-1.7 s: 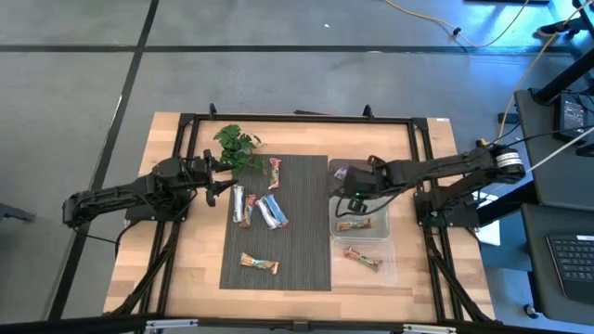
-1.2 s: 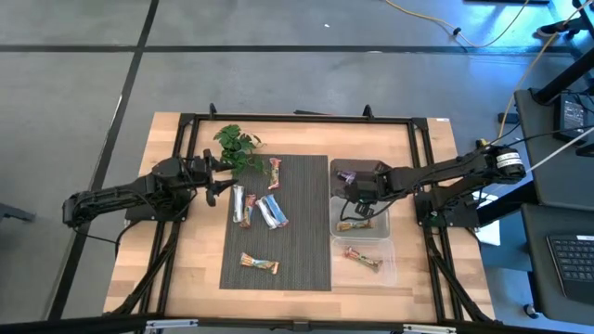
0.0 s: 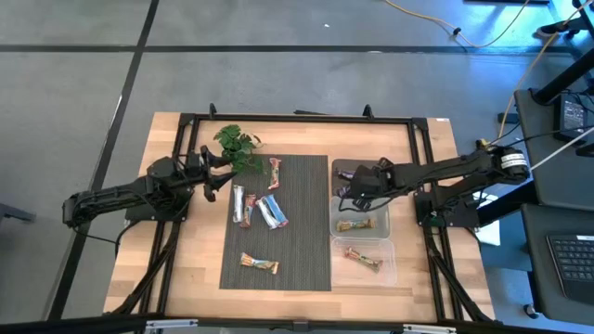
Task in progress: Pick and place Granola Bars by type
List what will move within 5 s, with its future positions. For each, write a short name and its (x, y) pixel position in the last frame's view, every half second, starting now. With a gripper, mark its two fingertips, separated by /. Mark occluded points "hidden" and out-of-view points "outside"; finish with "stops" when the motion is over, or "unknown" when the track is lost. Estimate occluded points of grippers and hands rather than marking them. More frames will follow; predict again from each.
pink and blue granola bar: (275, 173) (275, 173) (275, 173) (274, 173) (274, 173) (284, 175) (300, 179) (316, 182) (322, 183) stops
robot's left gripper: (235, 161)/(237, 172) (239, 165)/(242, 175) (259, 158)/(266, 168) (273, 162)/(282, 169) (270, 170)/(280, 175) (274, 170)/(278, 173) (291, 164)/(294, 167) (318, 180)/(319, 184) stops
robot's right gripper: (360, 188)/(367, 178) (347, 182)/(349, 170) (340, 169)/(344, 157) (343, 171)/(346, 160) (344, 172)/(347, 161) (344, 172)/(348, 161) (339, 186)/(339, 173) (324, 197)/(322, 184) (320, 201)/(316, 188) (312, 197)/(309, 184) (312, 197)/(309, 184)

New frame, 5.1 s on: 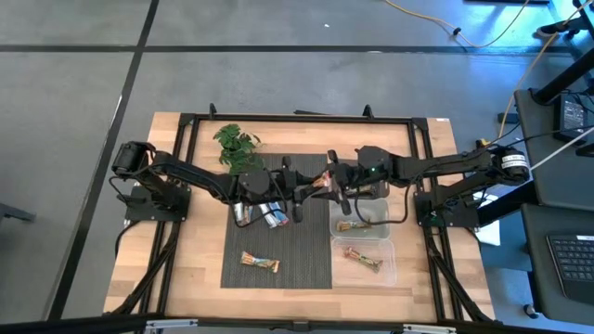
pink and blue granola bar: (322, 182) (322, 181) (324, 181) (334, 186) hidden hidden (353, 266) (353, 268) stops
robot's left gripper: (322, 181)/(323, 185) (322, 180)/(323, 185) (317, 176)/(320, 186) (295, 187)/(299, 197) (295, 205)/(297, 214) (295, 215)/(296, 225) (296, 213)/(297, 228) (291, 243)/(285, 259) (272, 251)/(268, 269) (266, 259)/(264, 276) (264, 258)/(262, 271)
robot's right gripper: (311, 197)/(308, 183) (311, 193)/(310, 188) (312, 189)/(311, 184) (337, 206)/(336, 202) (366, 247)/(365, 243) (367, 254)/(367, 250) (371, 260)/(370, 251) (369, 258)/(367, 248) (367, 255)/(365, 244) stops

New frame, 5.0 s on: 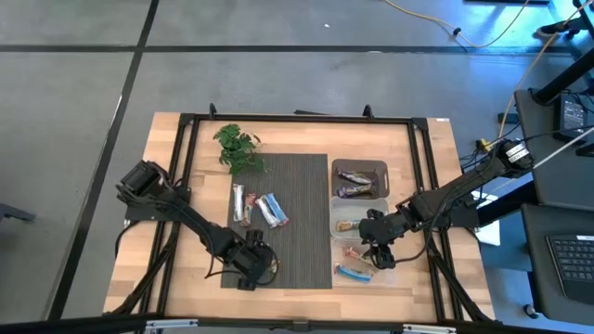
orange and blue granola bar: (260, 263) (260, 263) (267, 253) (296, 238) (312, 229) (314, 229) (314, 230) (314, 230) (313, 226) (317, 220) (347, 213)
robot's left gripper: (264, 258)/(262, 271) (264, 261)/(263, 268) (270, 253)/(270, 258) (301, 235)/(301, 240) (316, 226)/(315, 231) (318, 225)/(317, 230) (318, 225)/(317, 230) (318, 225)/(317, 230) (318, 220)/(317, 228) (304, 216)/(304, 228) (282, 197)/(285, 207)
robot's right gripper: (364, 255)/(363, 244) (364, 256)/(362, 245) (344, 251)/(340, 239) (330, 244)/(326, 230) (313, 235)/(311, 221) (308, 231)/(307, 216) (309, 232)/(306, 220) (305, 232)/(303, 223) (304, 230)/(303, 223) (306, 223)/(305, 217) (346, 218)/(346, 213)

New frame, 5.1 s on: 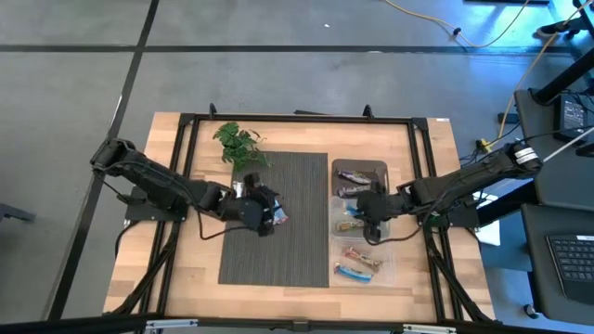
silver and blue granola bar: (238, 199) (238, 199) hidden (237, 200) (236, 200) (235, 200) (238, 200) (261, 193) (280, 192) (290, 197) (299, 201)
robot's left gripper: (279, 195)/(282, 205) (259, 197)/(264, 205) (247, 195)/(253, 201) (239, 195)/(246, 200) (234, 193)/(241, 196) (233, 195)/(240, 198) (237, 196)/(239, 197) (261, 190)/(263, 191) (299, 196)/(300, 199) (304, 202)/(304, 205) (304, 202)/(304, 205)
robot's right gripper: (354, 217)/(355, 212) (365, 218)/(367, 214) (366, 222)/(367, 218) (365, 226)/(368, 216) (364, 226)/(368, 215) (364, 226)/(368, 215) (363, 222)/(366, 212) (348, 217)/(350, 205) (330, 217)/(329, 204) (311, 222)/(311, 207) (307, 218)/(307, 199)

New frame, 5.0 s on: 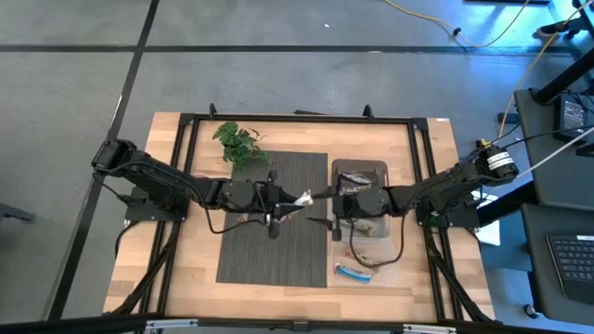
silver and blue granola bar: (299, 201) (299, 201) (301, 200) (302, 199) (302, 199) (304, 199) hidden hidden hidden hidden (360, 212)
robot's left gripper: (304, 202)/(304, 205) (304, 201)/(304, 205) (307, 199)/(307, 203) (307, 199)/(307, 202) (307, 199)/(307, 203) (306, 200)/(306, 211) (298, 203)/(299, 214) (285, 206)/(286, 216) (270, 206)/(272, 215) (247, 195)/(254, 201) (244, 201)/(252, 206)
robot's right gripper: (307, 218)/(307, 199) (305, 218)/(304, 196) (299, 217)/(296, 195) (292, 217)/(289, 202) (291, 214)/(290, 205) (293, 213)/(292, 205) (312, 212)/(311, 205) (340, 215)/(341, 208) (365, 219)/(366, 212) stops

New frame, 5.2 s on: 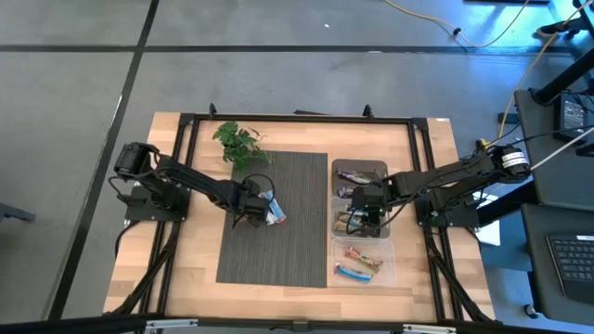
red and brown granola bar: hidden hidden hidden (282, 196) (303, 198) (307, 199) (310, 200) (311, 200) (314, 203) (329, 214) (357, 236)
robot's left gripper: (244, 203)/(251, 209) (248, 205)/(250, 207) (255, 201)/(257, 203) (286, 201)/(287, 203) (307, 198)/(308, 201) (311, 201)/(312, 204) (312, 200)/(313, 203) (311, 199)/(312, 205) (304, 198)/(306, 207) (294, 202)/(296, 210) (282, 205)/(285, 213)
robot's right gripper: (362, 222)/(364, 211) (361, 222)/(364, 212) (353, 221)/(355, 210) (325, 212)/(325, 199) (317, 213)/(315, 197) (310, 210)/(308, 192) (310, 208)/(308, 198) (309, 206)/(309, 199) (311, 207)/(310, 200) (323, 217)/(322, 211) (354, 244)/(353, 239)

